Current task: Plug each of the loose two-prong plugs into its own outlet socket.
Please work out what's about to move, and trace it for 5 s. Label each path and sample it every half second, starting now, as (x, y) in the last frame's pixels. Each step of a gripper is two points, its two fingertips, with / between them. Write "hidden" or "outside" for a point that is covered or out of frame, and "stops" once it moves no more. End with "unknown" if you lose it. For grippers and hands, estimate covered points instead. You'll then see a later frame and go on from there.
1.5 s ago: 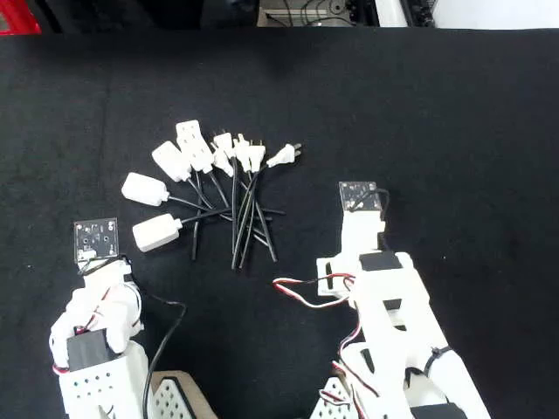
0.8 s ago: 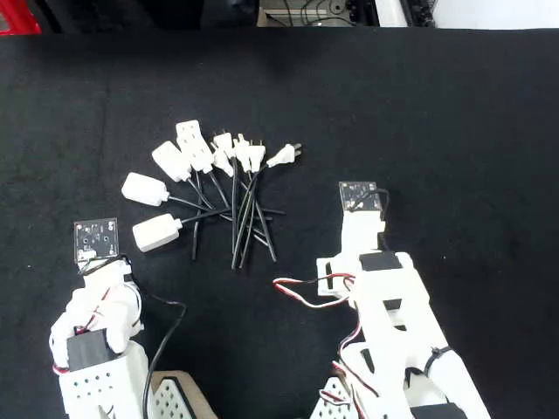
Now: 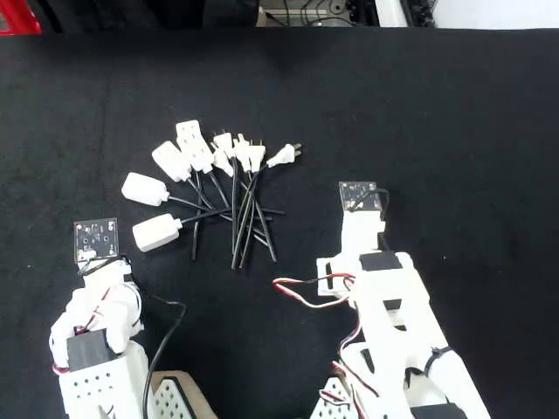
right gripper: (353, 236)/(360, 236) (353, 233)/(360, 233) (354, 229)/(361, 229) (353, 181)/(360, 180) (313, 166)/(320, 165) (302, 179)/(309, 177) (303, 184)/(310, 182) (307, 182)/(313, 181) (310, 181)/(317, 179) (325, 185)/(332, 184) (342, 189)/(349, 189)

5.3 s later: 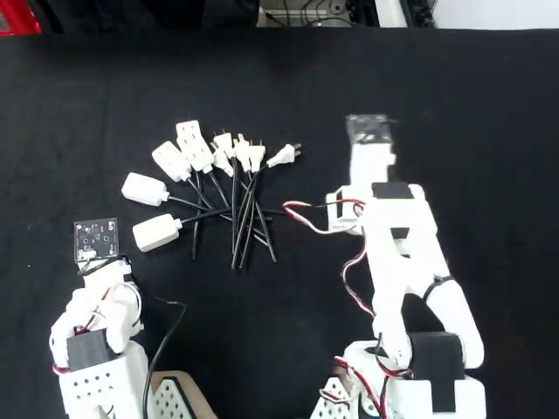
left gripper: (107, 272)/(114, 272) (61, 225)/(69, 221) (77, 214)/(87, 208) (82, 214)/(113, 197) outside outside outside (24, 161)/(70, 137) (104, 207)/(134, 180) (120, 203)/(138, 178) (127, 194)/(141, 173)

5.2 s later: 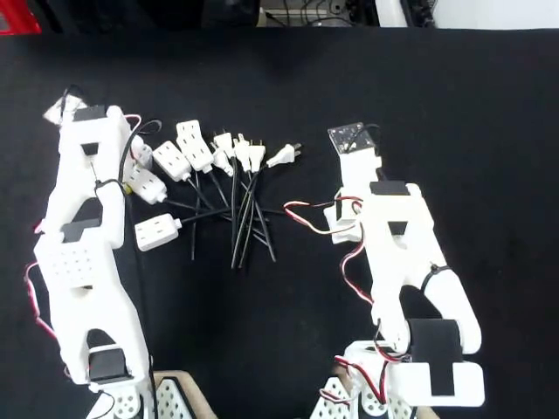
white outlet socket with black cord: (146, 184) (125, 129) (155, 154) (185, 179) (209, 244) (208, 267) (203, 269) stops
left gripper: (128, 189)/(142, 170) (109, 125)/(128, 112) (146, 143)/(165, 141) (183, 162)/(203, 170) (210, 227)/(229, 242) (209, 249)/(228, 265) (201, 248)/(230, 269) (194, 244)/(233, 271) (155, 240)/(215, 254) (90, 245)/(157, 244) (94, 257)/(156, 252)
right gripper: (361, 201)/(368, 199) (361, 201)/(368, 199) (361, 201)/(368, 199) (361, 201)/(368, 199) (371, 201)/(378, 200) (374, 202)/(381, 201) (371, 201)/(378, 200) (367, 201)/(374, 199) (367, 201)/(374, 199) (331, 167)/(341, 164) (292, 157)/(313, 153)

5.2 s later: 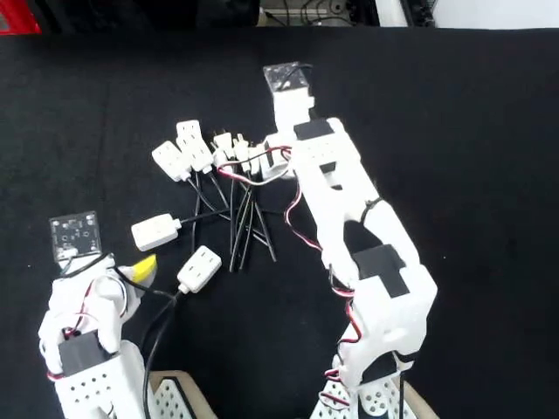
white two-prong plug with black cord: (283, 156) (283, 156) (283, 156) (283, 156) (284, 160) (307, 167) (345, 172) (349, 183) (332, 202) stops
left gripper: (96, 262)/(155, 255) (100, 264)/(159, 267) stops
right gripper: (276, 153)/(301, 148) (283, 143)/(309, 150) (280, 146)/(300, 164) (281, 148)/(295, 165) (284, 152)/(294, 168) (310, 159)/(319, 175) (348, 163)/(357, 180) (356, 173)/(372, 185) (345, 189)/(374, 192) (350, 199)/(359, 176) (336, 210)/(335, 191)

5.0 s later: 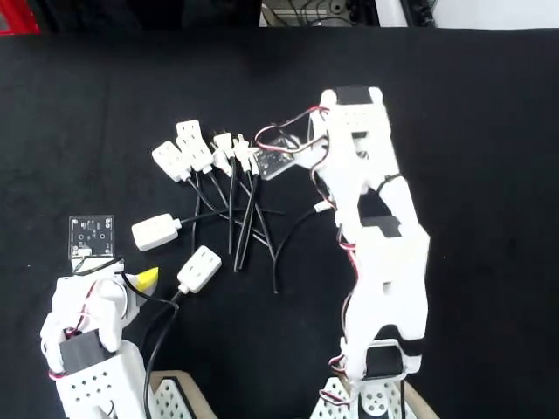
white two-prong plug with black cord: (332, 202) (337, 193) (337, 185) (320, 179) (319, 188) (318, 192) (319, 194) (320, 189) (275, 175) (242, 179) (225, 209)
left gripper: (100, 264)/(158, 267) (100, 264)/(158, 267) (100, 264)/(158, 267) (100, 264)/(158, 267) (100, 264)/(158, 267) (100, 264)/(158, 267) (100, 264)/(158, 267) (100, 264)/(158, 267) (144, 245)/(207, 260) (168, 231)/(232, 251) (163, 225)/(223, 237)
right gripper: (336, 210)/(335, 191) (338, 202)/(340, 184) (334, 192)/(342, 177) (312, 183)/(329, 176) (312, 193)/(328, 184) (311, 197)/(327, 188) (312, 199)/(328, 189) (313, 195)/(328, 185) (266, 179)/(281, 169) (230, 181)/(246, 171) (211, 209)/(229, 198)

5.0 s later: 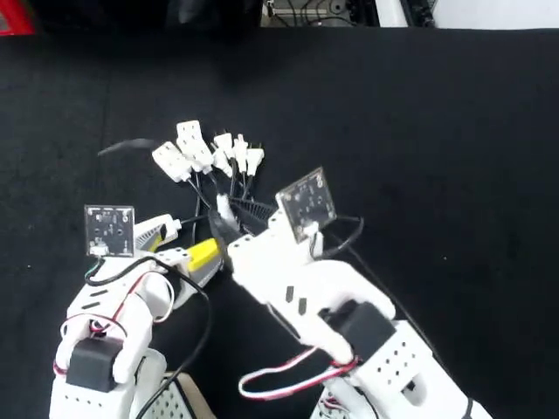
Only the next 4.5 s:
white two-prong plug with black cord: (225, 209) (224, 223) (229, 230) (221, 245) (215, 254) (215, 253) (217, 253) (219, 251) (213, 249) (214, 253)
left gripper: (163, 225)/(223, 237) (149, 224)/(210, 231) (130, 226)/(200, 223) (92, 262)/(153, 258) (70, 284)/(124, 279) stops
right gripper: (211, 209)/(229, 198) (208, 221)/(226, 210) (215, 230)/(232, 218) (212, 249)/(226, 237) (209, 260)/(222, 248) (209, 259)/(221, 247) (211, 259)/(223, 247) (213, 258)/(225, 245) (207, 255)/(219, 243) (208, 259)/(220, 247)

